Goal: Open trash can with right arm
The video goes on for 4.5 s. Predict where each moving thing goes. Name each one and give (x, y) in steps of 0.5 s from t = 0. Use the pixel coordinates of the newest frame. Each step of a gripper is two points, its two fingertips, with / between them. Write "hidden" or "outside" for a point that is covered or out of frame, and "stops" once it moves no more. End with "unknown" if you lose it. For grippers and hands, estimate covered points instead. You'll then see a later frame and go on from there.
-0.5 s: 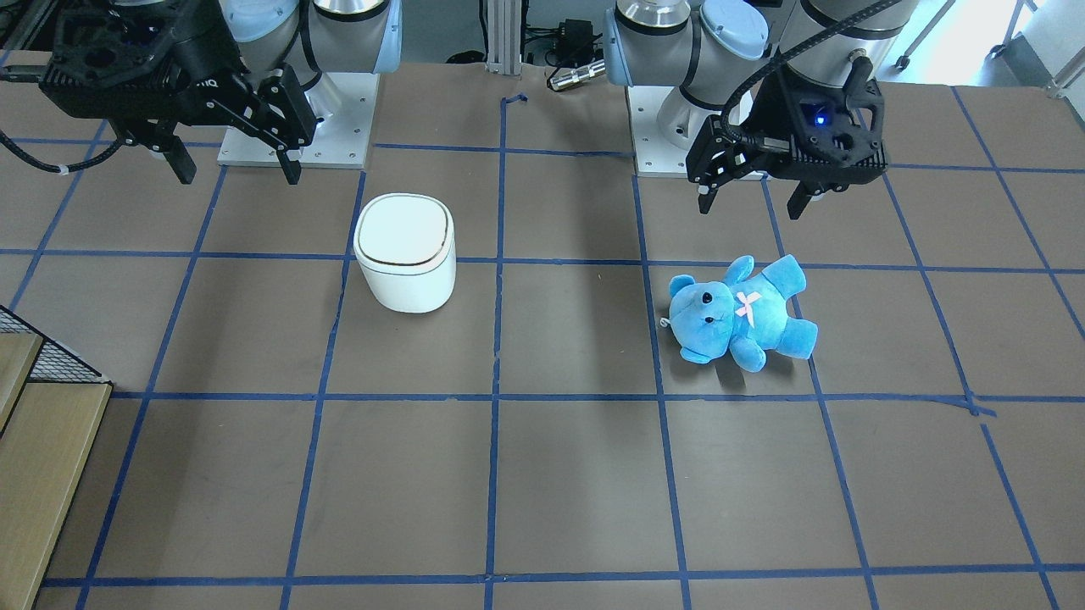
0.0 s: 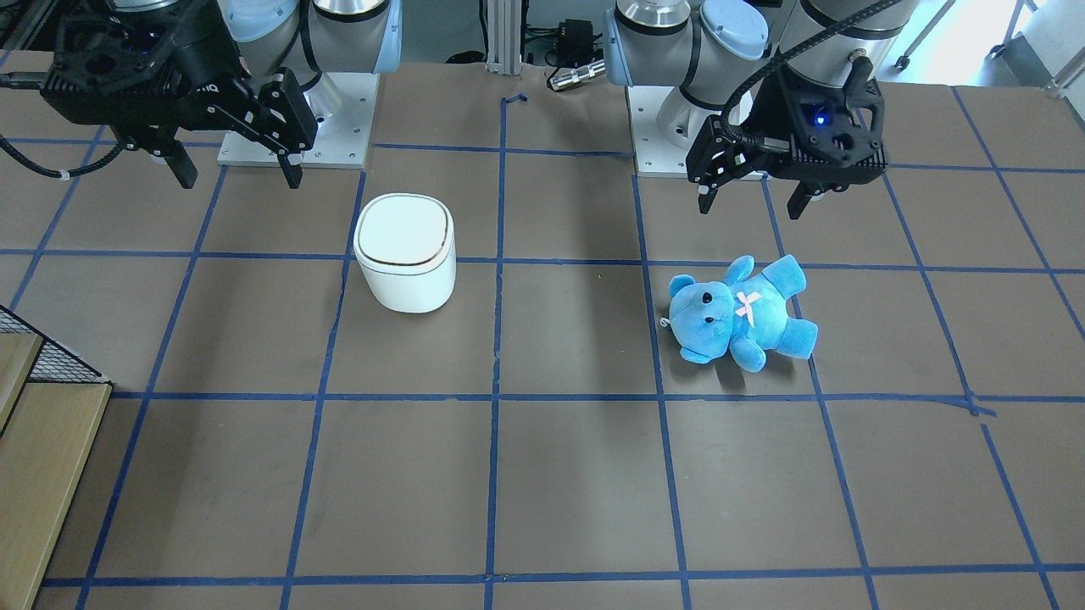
white trash can lid: (404, 227) (404, 227) (404, 227) (404, 227) (404, 227) (410, 219) (417, 211) stops
left gripper: (188, 186)/(295, 186) (220, 189)/(314, 191) (258, 194)/(335, 197) (353, 216)/(370, 216) (372, 238)/(381, 238) (358, 224)/(385, 224) (342, 208)/(388, 209) (309, 198)/(375, 200) (260, 193)/(346, 196) (211, 189)/(317, 192)

